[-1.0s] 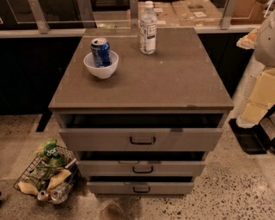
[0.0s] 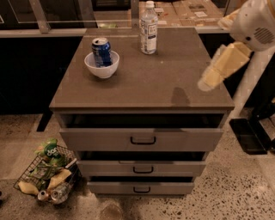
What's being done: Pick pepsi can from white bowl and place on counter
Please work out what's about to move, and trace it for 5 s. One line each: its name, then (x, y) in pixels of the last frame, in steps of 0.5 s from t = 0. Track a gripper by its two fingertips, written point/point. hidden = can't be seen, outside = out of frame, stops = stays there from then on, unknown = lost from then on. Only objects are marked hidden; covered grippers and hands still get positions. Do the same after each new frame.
robot gripper: (203, 88)/(201, 81) (173, 74)/(172, 68) (144, 60)/(142, 55) (137, 58)/(136, 53) (131, 59)/(131, 54) (115, 58)/(117, 52) (99, 56)/(102, 50) (92, 57)/(97, 50) (86, 59)/(92, 51) (85, 58)/(91, 51) (88, 53)/(93, 49)

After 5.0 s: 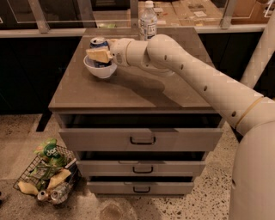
blue pepsi can: (101, 54) (99, 54) (99, 54) (106, 48) (116, 42) (128, 42) (139, 47) (149, 52) (159, 52) (165, 60) (166, 64)
robot gripper: (88, 53)/(93, 49) (87, 53)/(92, 48) (86, 53)/(92, 48) (93, 46)/(98, 42) (102, 39)/(107, 35) (113, 38)/(118, 34) (124, 44)/(129, 40) (136, 49)/(141, 44) (146, 50)/(150, 45) (153, 57)/(157, 52) (155, 61)/(159, 56)

